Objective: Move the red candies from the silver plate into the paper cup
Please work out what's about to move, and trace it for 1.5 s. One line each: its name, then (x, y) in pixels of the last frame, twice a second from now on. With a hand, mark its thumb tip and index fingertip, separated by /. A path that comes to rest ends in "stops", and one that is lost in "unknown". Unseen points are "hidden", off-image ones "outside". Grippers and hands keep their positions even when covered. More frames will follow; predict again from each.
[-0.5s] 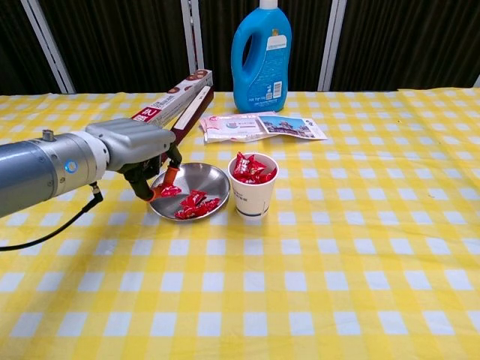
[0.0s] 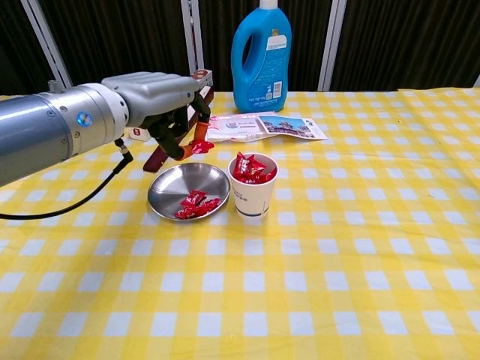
red wrapped candy: (201, 147) (268, 160) (267, 169) (267, 169)
robot hand with orange fingertips: (190, 149)/(198, 142) (256, 160)/(260, 154) (241, 150)/(256, 125) (125, 117)/(150, 47)

